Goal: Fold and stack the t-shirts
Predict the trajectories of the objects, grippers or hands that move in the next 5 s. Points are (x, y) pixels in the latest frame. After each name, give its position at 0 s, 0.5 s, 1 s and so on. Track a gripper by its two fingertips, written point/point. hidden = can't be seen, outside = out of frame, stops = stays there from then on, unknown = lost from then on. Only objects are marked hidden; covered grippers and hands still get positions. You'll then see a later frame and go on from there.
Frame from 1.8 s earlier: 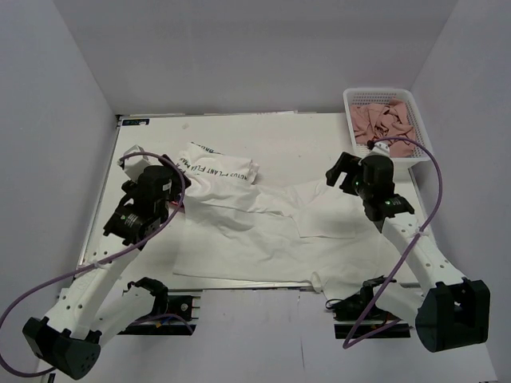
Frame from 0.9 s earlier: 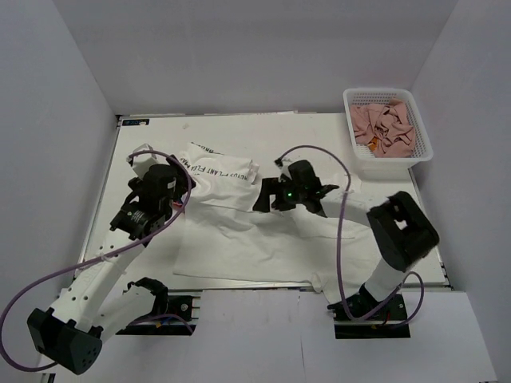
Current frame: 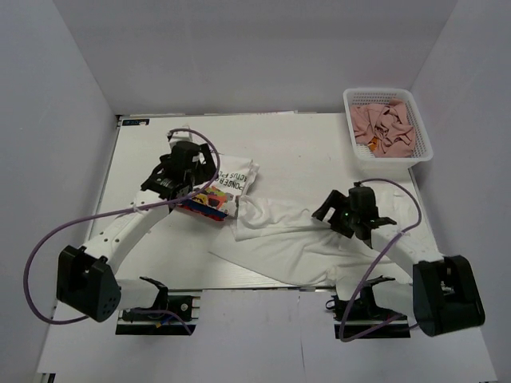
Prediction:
white t-shirt with robot arm print: (319, 239) (323, 239) (321, 238) (319, 237) (314, 236) (286, 219) (272, 210) (271, 209) (271, 209) (271, 205) (271, 203)
stack of folded colorful t-shirts: (214, 184) (212, 184) (178, 158) (147, 137) (142, 134) stops
robot's left gripper: (187, 175)/(213, 168) (197, 185)/(221, 180) (168, 160)/(188, 149) (136, 141)/(156, 131) (133, 136)/(152, 126) (141, 103)/(164, 94) (172, 199)/(190, 186) (203, 246)/(222, 237) (215, 246)/(215, 246) (193, 241)/(193, 241) (182, 233)/(182, 233)
robot's right gripper: (314, 214)/(332, 226) (314, 218)/(333, 228) (310, 215)/(328, 223) (305, 209)/(323, 216) (297, 209)/(315, 214) (255, 176)/(272, 180) (261, 164)/(281, 165) (290, 183)/(313, 185) (298, 189)/(322, 192) (284, 227)/(307, 220) (285, 281)/(304, 264)

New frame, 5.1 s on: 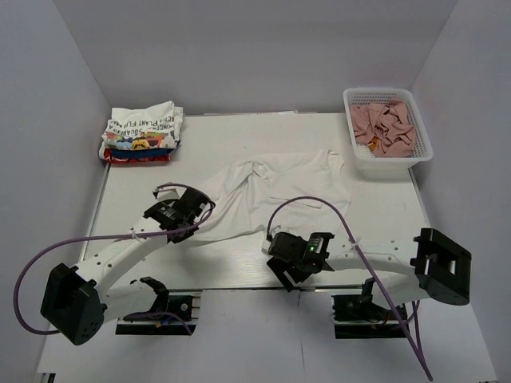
white t-shirt with robot arm print: (271, 203) (269, 189) (260, 169) (275, 149) (271, 170) (265, 203) (260, 221) (263, 193) (263, 191) (264, 192) (267, 197)
robot's left gripper: (183, 232)/(183, 232) (189, 210)/(189, 210) (190, 134)/(190, 134) (150, 102)/(150, 102) (60, 100)/(60, 100) (78, 100)/(78, 100) (186, 139)/(186, 139) (191, 134)/(210, 122) (193, 140)/(214, 129) (193, 180)/(215, 170) (190, 196)/(211, 185)
robot's right gripper: (287, 284)/(305, 268) (301, 246)/(301, 246) (334, 129)/(334, 129) (419, 61)/(419, 61) outside (480, 44)/(480, 44) (344, 99)/(344, 99) (317, 120)/(339, 116) (310, 136)/(334, 135) (315, 196)/(337, 201) (328, 186)/(349, 193)

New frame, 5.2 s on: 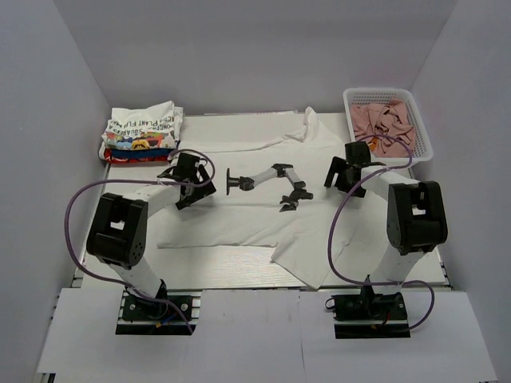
white t-shirt with robot arm print: (267, 198) (267, 198) (267, 198) (267, 198) (267, 198) (267, 197) (267, 193) (266, 181) (266, 175) stops
robot's left gripper: (189, 203)/(210, 192) (158, 232)/(177, 214) (156, 262)/(169, 246) (166, 243)/(166, 243) (166, 241)/(166, 241) (166, 239)/(166, 239) (168, 225)/(168, 225) (166, 202)/(166, 202) (166, 181)/(166, 181) (156, 184)/(169, 165) (174, 190)/(190, 173)
robot's right gripper: (329, 186)/(350, 193) (310, 173)/(334, 173) (310, 179)/(335, 179) (304, 213)/(328, 210) (295, 281)/(314, 268) (314, 280)/(314, 280) (313, 233)/(313, 233) (315, 185)/(315, 185) (321, 170)/(321, 170) (308, 158)/(330, 158) (310, 188)/(333, 191)

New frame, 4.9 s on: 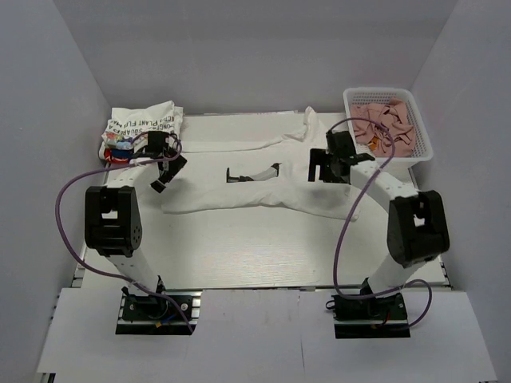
white t-shirt with robot arm print: (267, 172) (267, 172) (261, 173) (257, 174) stops
robot's left gripper: (165, 186)/(181, 167) (178, 194)/(195, 178) (168, 198)/(186, 183) (166, 198)/(184, 184) stops
robot's right gripper: (311, 178)/(334, 179) (312, 197)/(335, 201) (316, 187)/(339, 190) (318, 196)/(329, 196) (321, 197)/(321, 197) (315, 196)/(338, 196) (317, 202)/(327, 202) (325, 204)/(328, 204) (327, 202)/(327, 202) (330, 179)/(330, 179) (328, 184)/(341, 184)

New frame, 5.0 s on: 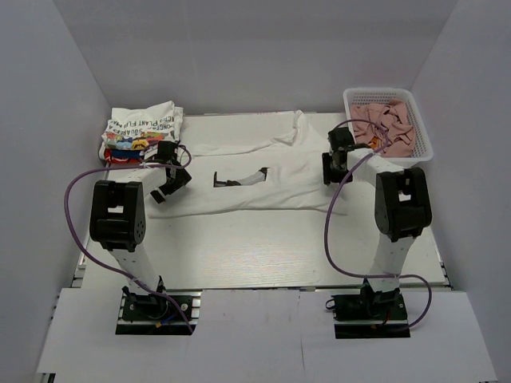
white t-shirt with robot arm print: (255, 173) (255, 173) (256, 177) (257, 200) (259, 211) stops
robot's left gripper: (164, 199)/(183, 185) (164, 199)/(182, 185) (164, 200)/(183, 185) (167, 224)/(186, 208) (163, 207)/(182, 190) (165, 194)/(181, 179) (172, 183)/(177, 178) (174, 174)/(174, 174) (175, 177)/(175, 177) (175, 177)/(175, 177) (171, 179)/(171, 179)
robot's right gripper: (328, 184)/(340, 183) (316, 184)/(338, 185) (317, 193)/(336, 202) (325, 225)/(343, 237) (340, 196)/(361, 207) (334, 182)/(355, 192) (335, 177)/(357, 187) (328, 167)/(350, 176) (301, 140)/(320, 146) (309, 150)/(309, 150) (334, 163)/(334, 163)

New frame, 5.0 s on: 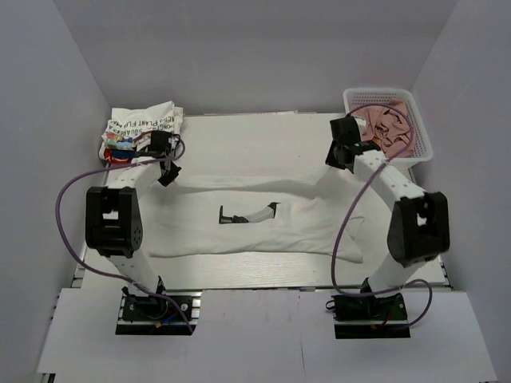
white t-shirt with robot arm print: (259, 215) (257, 221) (256, 226) (255, 227) (255, 227) (255, 222) (245, 205) (251, 208) (259, 209) stops
robot's left gripper: (171, 179)/(171, 179) (167, 183)/(167, 183) (164, 197)/(164, 197) (153, 225)/(170, 207) (169, 207)/(187, 190) (174, 225)/(192, 209) (190, 251)/(211, 237) (228, 267)/(250, 257) (256, 276)/(281, 276) (230, 259)/(256, 260) (212, 277)/(237, 274)
robot's right gripper: (334, 163)/(334, 163) (341, 191)/(341, 191) (338, 222)/(338, 222) (321, 239)/(347, 246) (310, 216)/(335, 220) (311, 204)/(334, 210) (280, 146)/(300, 149) (252, 134)/(268, 137) (245, 132)/(261, 136) (252, 113)/(271, 113) (282, 202)/(303, 203)

